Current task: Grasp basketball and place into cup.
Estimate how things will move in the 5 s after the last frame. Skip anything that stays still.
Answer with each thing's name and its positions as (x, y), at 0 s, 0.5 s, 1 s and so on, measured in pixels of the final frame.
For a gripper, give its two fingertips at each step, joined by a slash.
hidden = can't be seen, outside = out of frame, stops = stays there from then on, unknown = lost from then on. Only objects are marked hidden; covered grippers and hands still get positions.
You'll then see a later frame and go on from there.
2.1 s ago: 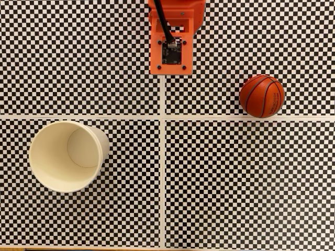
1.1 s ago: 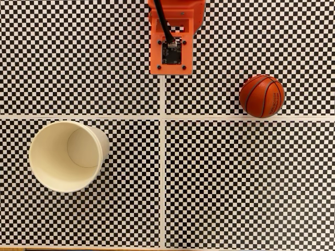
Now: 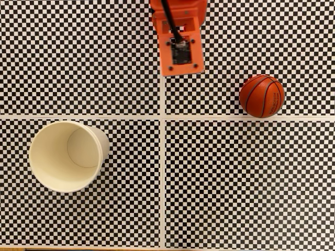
small orange basketball: (262, 96) (262, 96) (262, 96) (262, 96) (262, 96) (262, 96) (262, 96) (262, 96) (262, 96) (264, 97) (269, 99)
orange robot gripper: (171, 27)/(180, 26) (173, 27)/(182, 26) (175, 18)/(185, 17) (184, 14)/(194, 15) (217, 32)/(229, 41) (233, 67)/(254, 70) (228, 84)/(280, 82) (219, 88)/(288, 89) (221, 91)/(289, 95) (230, 95)/(290, 100) (244, 97)/(290, 103)

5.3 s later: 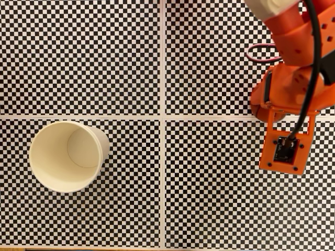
small orange basketball: (273, 100) (266, 116) (219, 149) (136, 165) (58, 148) (51, 156) (45, 164) (51, 163) (64, 157) (73, 151) hidden
orange robot gripper: (252, 99)/(289, 106) (246, 115)/(285, 122) (194, 150)/(240, 158) (105, 165)/(159, 179) (25, 140)/(73, 161) (22, 149)/(66, 171) (19, 158)/(59, 181) (24, 161)/(61, 184) (34, 160)/(69, 182) (37, 159)/(71, 181) (38, 168)/(76, 190)

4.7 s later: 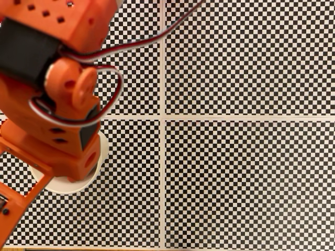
orange robot gripper: (37, 159)/(71, 181) (39, 174)/(79, 196) (76, 160)/(109, 173) (113, 147)/(140, 150) (133, 107)/(156, 111) (144, 95)/(163, 98) (154, 95)/(170, 97) (157, 72)/(170, 72) (157, 39)/(169, 40) (163, 26)/(174, 26) (164, 26)/(176, 26)

